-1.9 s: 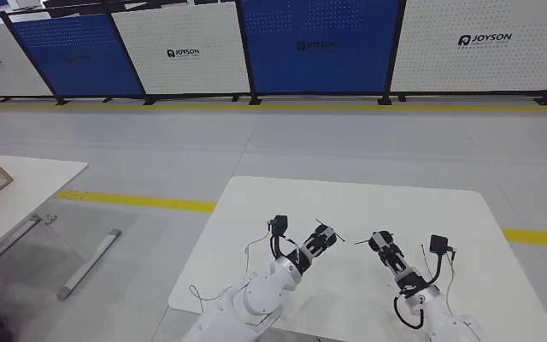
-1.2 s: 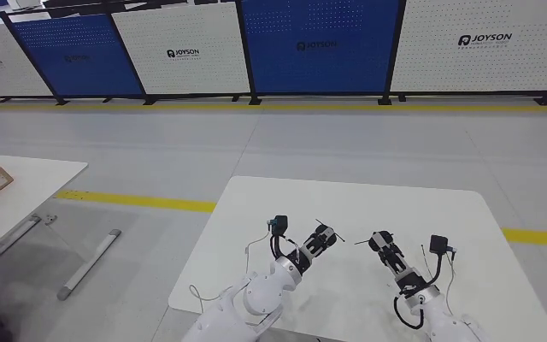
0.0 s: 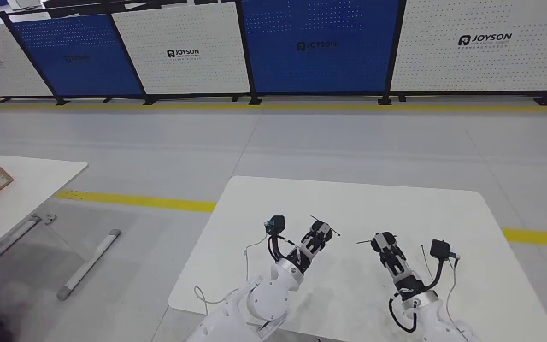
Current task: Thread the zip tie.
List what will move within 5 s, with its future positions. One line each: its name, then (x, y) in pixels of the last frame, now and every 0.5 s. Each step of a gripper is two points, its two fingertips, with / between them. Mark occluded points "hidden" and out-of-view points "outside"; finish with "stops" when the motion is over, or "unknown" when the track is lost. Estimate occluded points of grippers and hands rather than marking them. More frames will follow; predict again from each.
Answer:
black zip tie: (376, 239) (360, 235) (363, 239) (364, 238) (362, 237) (364, 237) (363, 237) (360, 236) (360, 236) (358, 235) (353, 235)
robot's right gripper: (376, 233)/(376, 233) (358, 229)/(359, 229) (363, 232)/(364, 232) (368, 231)/(368, 231) (362, 231)/(363, 231) (363, 231)/(363, 232) (363, 231)/(363, 231) (360, 229)/(360, 229) (360, 230)/(360, 230) (359, 229)/(359, 229) (354, 230)/(354, 230)

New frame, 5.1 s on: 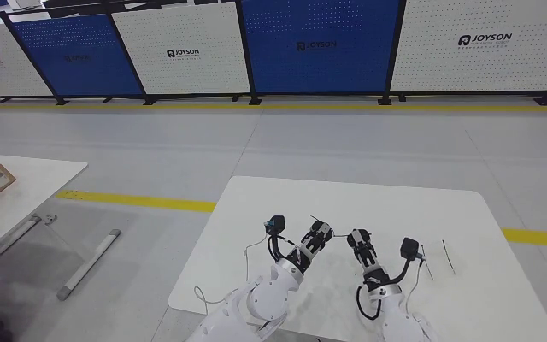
black zip tie: (352, 235) (356, 235) (359, 235) (364, 234) stops
robot's right gripper: (353, 229)/(353, 229) (353, 228)/(353, 228) (360, 229)/(360, 229) (364, 228)/(364, 228) (361, 228)/(361, 229) (362, 230)/(362, 230) (363, 229)/(363, 229) (362, 229)/(362, 229) (367, 229)/(367, 229) (367, 229)/(368, 229) (362, 230)/(362, 231)

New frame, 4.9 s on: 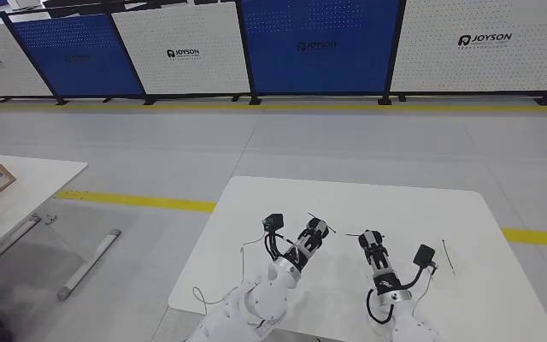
black zip tie: (365, 235) (361, 234) (356, 233) stops
robot's right gripper: (365, 230)/(365, 230) (360, 229)/(360, 229) (357, 228)/(357, 228) stops

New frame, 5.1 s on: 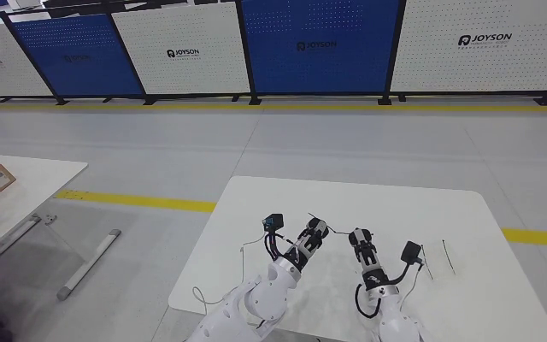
black zip tie: (353, 233) (351, 233) (359, 233) (366, 234) (370, 239) (359, 242) (358, 242) (357, 242) (353, 241) stops
robot's right gripper: (355, 228)/(355, 228) (353, 228)/(354, 228) (351, 227)/(351, 227) (369, 229)/(369, 229) (371, 234)/(371, 234) (360, 237)/(360, 237) (353, 241)/(353, 241) (359, 238)/(359, 238) (354, 235)/(354, 235) stops

